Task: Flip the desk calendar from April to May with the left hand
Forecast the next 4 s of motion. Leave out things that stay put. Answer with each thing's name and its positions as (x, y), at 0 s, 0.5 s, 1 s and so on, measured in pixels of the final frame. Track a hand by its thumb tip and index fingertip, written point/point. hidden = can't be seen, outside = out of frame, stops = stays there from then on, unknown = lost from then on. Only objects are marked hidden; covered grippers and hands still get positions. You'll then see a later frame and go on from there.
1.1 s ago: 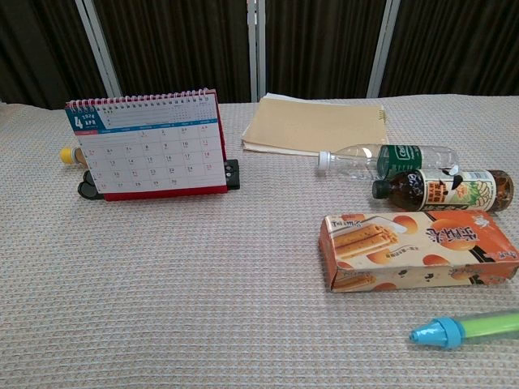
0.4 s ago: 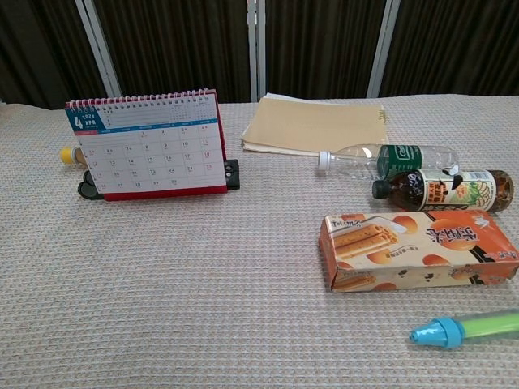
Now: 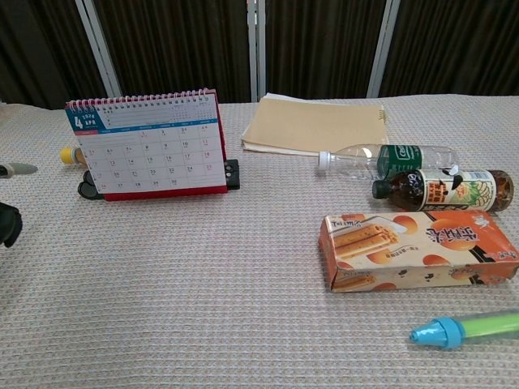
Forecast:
spiral-bound desk calendar: (151, 146) (151, 146) (151, 146) (157, 143) (163, 140) (167, 142) stops
left robot hand: (8, 246)/(37, 169) (60, 244)/(80, 182) (88, 237)/(105, 179) (112, 225)/(127, 170) (133, 211)/(150, 156) (147, 149)/(155, 80) (130, 90)/(133, 23) (114, 99)/(114, 32) (111, 137)/(99, 59)

